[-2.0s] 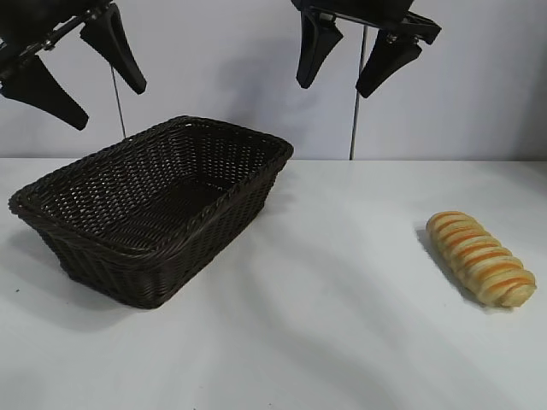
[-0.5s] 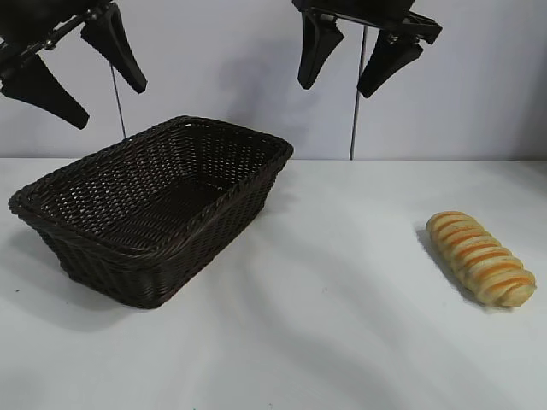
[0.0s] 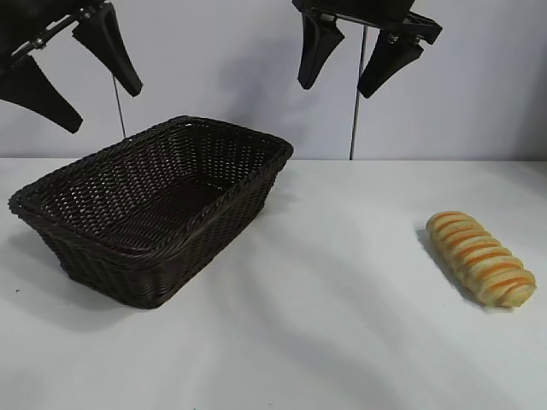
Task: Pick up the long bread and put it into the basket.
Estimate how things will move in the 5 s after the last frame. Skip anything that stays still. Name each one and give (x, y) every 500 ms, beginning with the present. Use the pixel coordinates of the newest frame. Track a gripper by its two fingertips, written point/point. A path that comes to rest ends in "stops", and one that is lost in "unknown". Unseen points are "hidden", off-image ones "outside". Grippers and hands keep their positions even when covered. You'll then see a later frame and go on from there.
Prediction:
dark wicker basket: (151, 211) (151, 211) (151, 211) (151, 211) (151, 211) (156, 211) (171, 206) (172, 199) (206, 211) (214, 224) (223, 236)
left gripper: (77, 130)/(138, 93) (20, 155)/(93, 107) (27, 191)/(91, 135) (32, 229)/(94, 174) (52, 256)/(106, 206) (74, 266)/(103, 234) (74, 249)/(83, 236) (57, 231)/(67, 218) (78, 236)/(91, 230) (99, 231)/(110, 226) (119, 225)/(129, 222)

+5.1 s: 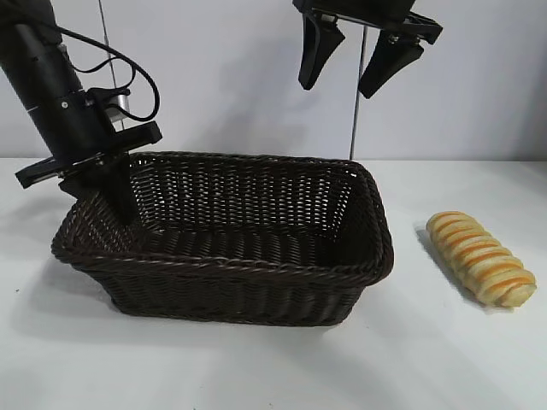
left gripper: (122, 225)/(132, 221) (104, 215)/(144, 205) (85, 206)/(156, 188) (81, 127)/(148, 102) (87, 108)/(155, 75) stops
right gripper: (305, 88)/(365, 97) (305, 88)/(365, 97) (305, 88)/(365, 97) (305, 88)/(365, 97) (305, 88)/(365, 97) (331, 89)/(392, 95) (382, 90)/(444, 92) (416, 121)/(479, 121) (429, 189)/(494, 186) (443, 243)/(508, 236) (452, 263)/(508, 254)

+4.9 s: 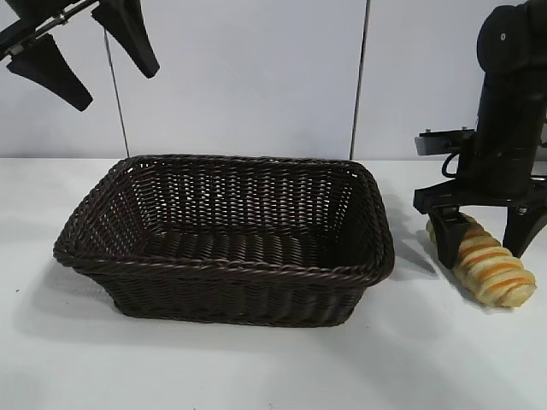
long striped bread: (480, 259) (480, 242) (462, 185) (429, 131) (352, 123) (288, 167) (275, 202) (277, 222) (279, 241) stops
right gripper: (449, 267)/(510, 259) (461, 248)/(500, 238) (446, 188)/(479, 179) (414, 133)/(448, 126) (338, 127)/(372, 118) (278, 174)/(306, 161) (263, 179)/(295, 167) (259, 150)/(302, 143) (259, 120)/(312, 119) (300, 74)/(352, 86) (299, 74)/(351, 86)

